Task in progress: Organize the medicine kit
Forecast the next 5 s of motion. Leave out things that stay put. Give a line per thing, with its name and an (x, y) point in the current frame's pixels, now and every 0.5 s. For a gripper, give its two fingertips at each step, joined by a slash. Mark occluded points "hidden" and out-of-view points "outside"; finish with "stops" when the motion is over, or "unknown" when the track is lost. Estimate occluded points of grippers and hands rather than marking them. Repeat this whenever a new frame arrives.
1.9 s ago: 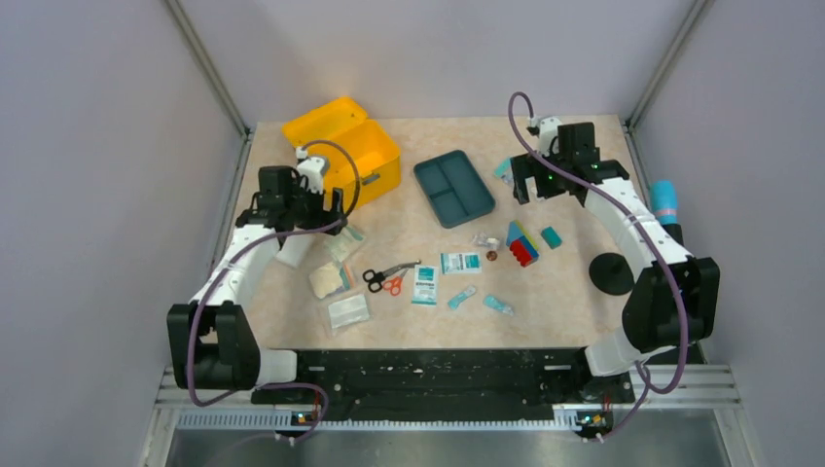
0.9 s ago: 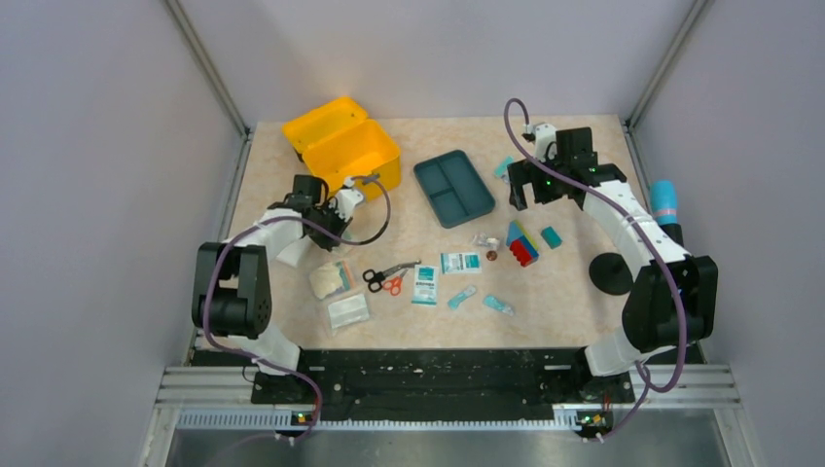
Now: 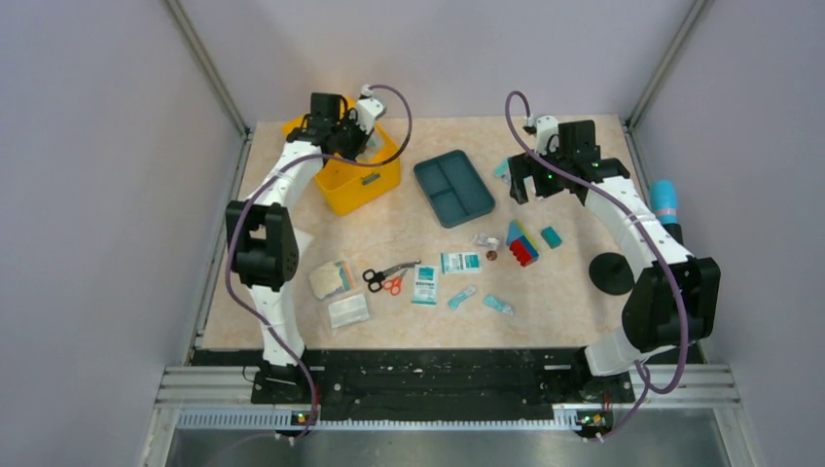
clear packet of plasters: (373, 144) (373, 160) stops
white gauze pad: (294, 248) hidden (294, 248) (294, 248) (295, 249) (302, 254) (307, 262) (312, 253) (347, 189) (363, 139) (368, 148)
robot's left gripper: (364, 149)/(364, 149) (355, 151)/(365, 160) (309, 133)/(334, 144) (273, 230)/(292, 232) (278, 237)/(287, 238) (291, 245)/(300, 245) (300, 255)/(305, 255) (298, 255)/(298, 255) (334, 185)/(334, 185) (345, 126)/(345, 126) (357, 150)/(357, 150)

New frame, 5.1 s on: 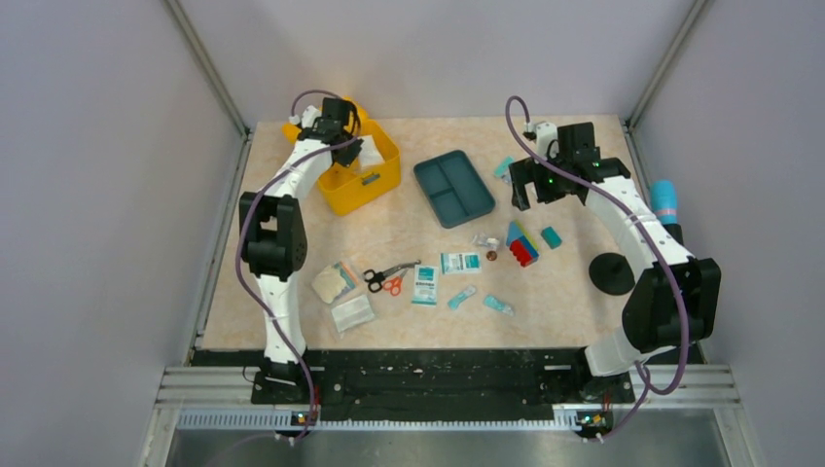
bag of cream gloves: (335, 283) (335, 283) (335, 283) (334, 283) (329, 284) (337, 248) (352, 159) (359, 133) (361, 143) (364, 155) (365, 159)
robot's left gripper: (356, 154)/(356, 154) (358, 161)/(364, 152) (338, 155)/(354, 152) (320, 262)/(334, 272) (318, 275)/(320, 276) (325, 240)/(325, 240) (337, 141)/(337, 141) (352, 140)/(352, 140) (353, 154)/(353, 154) (348, 152)/(361, 141) (348, 234)/(359, 247)

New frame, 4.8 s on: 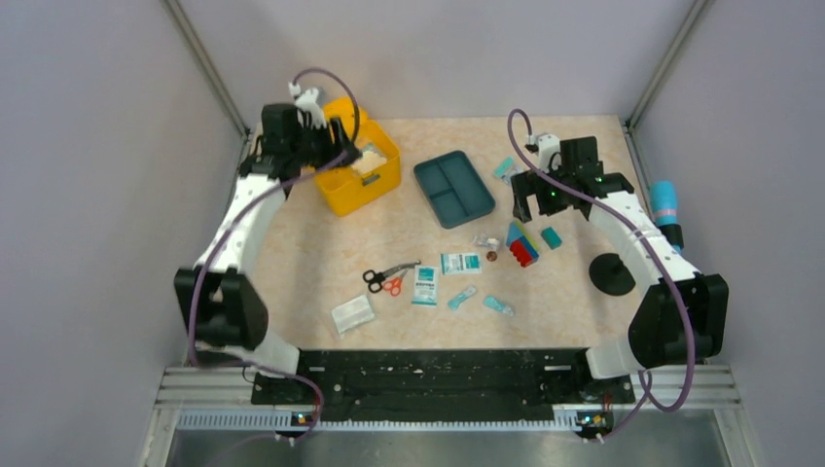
clear bag with white dressing: (353, 313) (353, 313) (353, 314) (355, 315) (356, 315) (356, 306) (349, 230) (342, 152) (341, 169) (340, 179) (339, 181)
robot's left gripper: (344, 155)/(361, 154) (340, 283)/(346, 299) (347, 297)/(348, 302) (348, 287)/(350, 292) (350, 295)/(353, 313) (358, 300)/(358, 300) (363, 202)/(363, 202) (328, 153)/(328, 153) (336, 176)/(337, 176) (328, 163)/(342, 157) (351, 148)/(367, 147)
robot's right gripper: (515, 212)/(548, 200) (514, 213)/(546, 200) (514, 214)/(546, 201) (514, 215)/(546, 203) (514, 216)/(546, 203) (512, 218)/(544, 206) (511, 216)/(543, 204) (512, 213)/(544, 201) (514, 216)/(546, 204) (511, 220)/(539, 205) (493, 241)/(505, 219)

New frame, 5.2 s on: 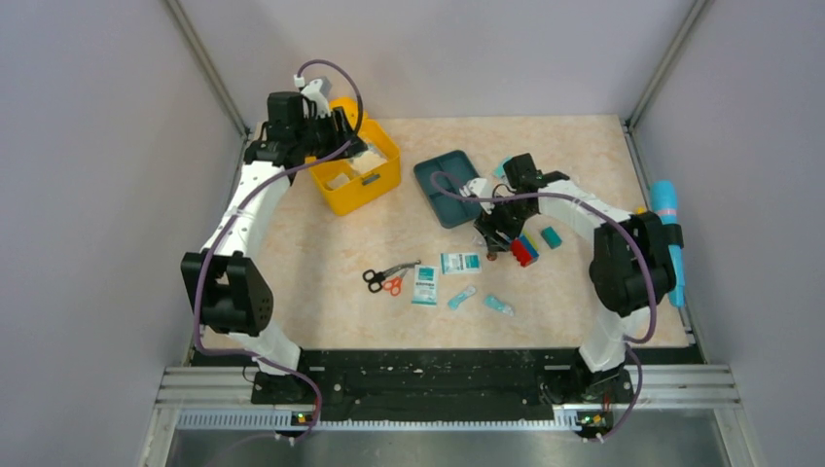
small clear pouch: (486, 241) (481, 219) (416, 120) (339, 177) stops
teal and clear packet: (513, 173) (513, 173) (513, 173) (513, 173) (513, 173) (513, 173) (515, 176) (490, 146) (425, 146) (410, 144) (395, 137)
robot's left gripper: (352, 148)/(365, 146) (348, 154)/(360, 152) (287, 157)/(301, 152) (275, 177)/(288, 171) (288, 184)/(299, 178) (295, 183)/(304, 179) (295, 183)/(304, 180) (329, 176)/(340, 172) (390, 145)/(401, 144) (400, 141)/(403, 141) (390, 133)/(390, 133)
robot's right gripper: (490, 250)/(499, 232) (490, 224)/(490, 224) (422, 128)/(423, 128) (347, 171)/(359, 164) (457, 121)/(474, 113) (499, 184)/(512, 171) (517, 182)/(518, 181) (489, 150)/(490, 150) (417, 158)/(417, 158) (407, 155)/(407, 154) (403, 169)/(416, 156)

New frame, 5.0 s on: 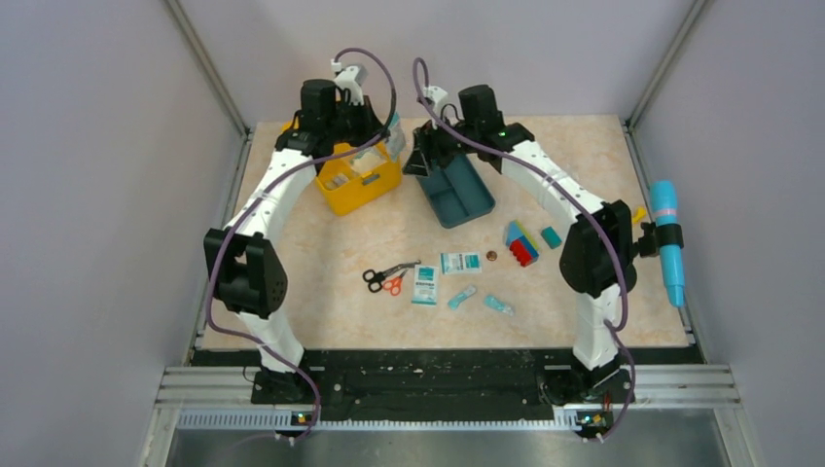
teal and clear packet: (394, 137) (351, 152) (356, 171) stops
robot's left gripper: (388, 132)/(388, 132) (344, 146)/(344, 146) (341, 166)/(342, 167) (306, 140)/(317, 143) (283, 144)/(302, 136) (289, 165)/(303, 153) (292, 172)/(303, 160) (284, 165)/(297, 155) (289, 174)/(301, 165) (294, 173)/(308, 166) (313, 172)/(327, 168)
robot's right gripper: (405, 170)/(418, 157) (457, 169)/(473, 158) (475, 193)/(493, 182) (483, 203)/(501, 191) (489, 211)/(508, 199) (496, 204)/(512, 196) (481, 194)/(495, 188) (476, 191)/(481, 189) (539, 181)/(554, 184) (555, 190)/(563, 192) (546, 186)/(546, 186)

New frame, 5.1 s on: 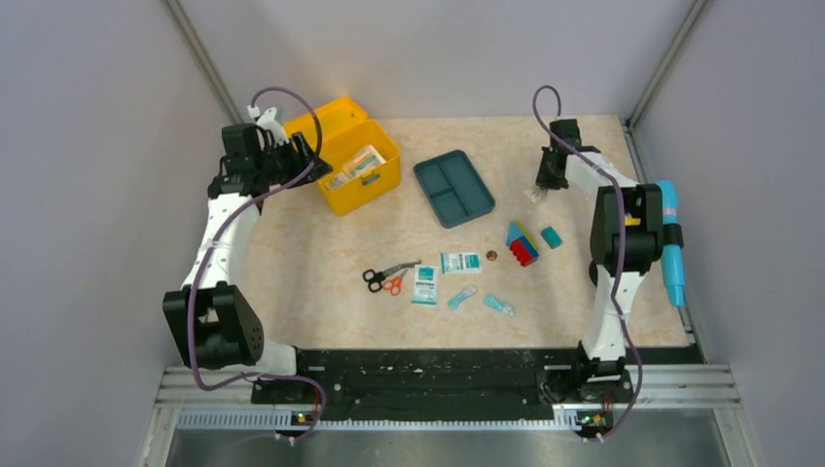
bag of cotton swabs: (544, 187) (485, 179) (440, 177) (427, 180) (394, 178) (347, 170) (336, 174) stops
dark teal divided tray: (454, 188) (454, 188) (454, 188) (454, 188) (454, 188) (454, 188) (454, 188) (453, 190) (450, 206) (436, 218) (424, 218)
robot's left gripper: (316, 172)/(331, 168) (371, 159)/(383, 156) (412, 152)/(422, 151) (425, 158)/(425, 158) (399, 147)/(399, 147) (327, 117)/(328, 117) (307, 141)/(322, 136) (320, 130)/(334, 129) (338, 136)/(349, 139) (344, 156)/(353, 158) (382, 173)/(388, 184)
robot's right gripper: (543, 187)/(543, 187) (477, 178)/(477, 178) (437, 178)/(437, 178) (425, 180)/(425, 180) (442, 191)/(453, 182) (466, 190)/(479, 185) (459, 191)/(471, 188) (461, 201)/(463, 200) (467, 217)/(467, 217) (445, 215)/(444, 211) (490, 171)/(498, 158)

